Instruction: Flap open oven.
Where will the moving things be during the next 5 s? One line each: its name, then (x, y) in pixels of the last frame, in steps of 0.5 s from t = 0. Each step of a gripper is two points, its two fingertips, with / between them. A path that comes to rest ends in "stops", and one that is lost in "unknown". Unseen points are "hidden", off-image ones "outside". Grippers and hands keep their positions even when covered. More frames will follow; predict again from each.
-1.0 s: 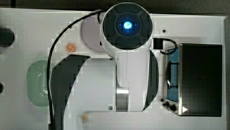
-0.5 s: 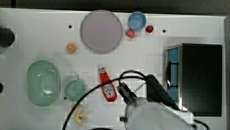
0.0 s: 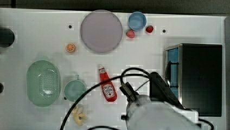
blue oven door with black handle: (173, 75) (173, 75) (173, 75) (173, 75) (173, 75) (173, 75) (172, 75) (169, 75) (166, 75) (162, 75) (157, 74)
gripper: (140, 106)/(130, 92) (134, 101)/(129, 94) (153, 91)/(146, 87) (176, 88)/(169, 85) (182, 81)/(176, 80) (178, 81)/(173, 80) (179, 78)/(173, 77) (178, 77)/(172, 77) (170, 75)/(164, 76) (155, 74)/(150, 74) (145, 75)/(140, 76)

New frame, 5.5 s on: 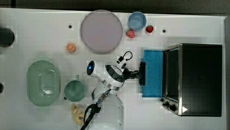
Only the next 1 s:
gripper: (140, 76)/(136, 77) (137, 76)/(132, 75) (123, 68)/(118, 64)

